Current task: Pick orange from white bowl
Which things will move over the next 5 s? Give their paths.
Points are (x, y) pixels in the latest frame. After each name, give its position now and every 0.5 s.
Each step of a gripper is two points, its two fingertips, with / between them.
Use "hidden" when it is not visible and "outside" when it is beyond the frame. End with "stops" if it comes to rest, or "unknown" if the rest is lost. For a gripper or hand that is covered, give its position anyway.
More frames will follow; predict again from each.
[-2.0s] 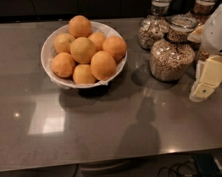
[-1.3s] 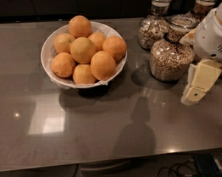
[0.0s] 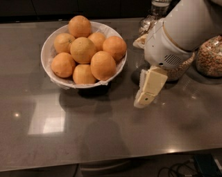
robot gripper with cream fingers: (137, 105)/(134, 45) (114, 83)/(123, 24) (105, 75)/(118, 18) (93, 74)/(110, 17) (77, 68)/(95, 17) (80, 66)/(98, 17) (80, 64)/(97, 15) (78, 61)/(91, 13) (74, 60)/(83, 11) (73, 59)/(80, 18) (74, 64)/(84, 12)

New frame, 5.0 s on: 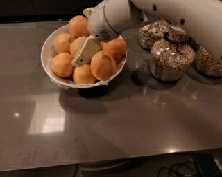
robot gripper with cream fingers: (74, 64)/(84, 12) (73, 64)/(82, 16) (72, 62)/(81, 22) (73, 61)/(81, 26) (74, 61)/(82, 31) (74, 61)/(82, 34) (74, 63)/(82, 37) stops

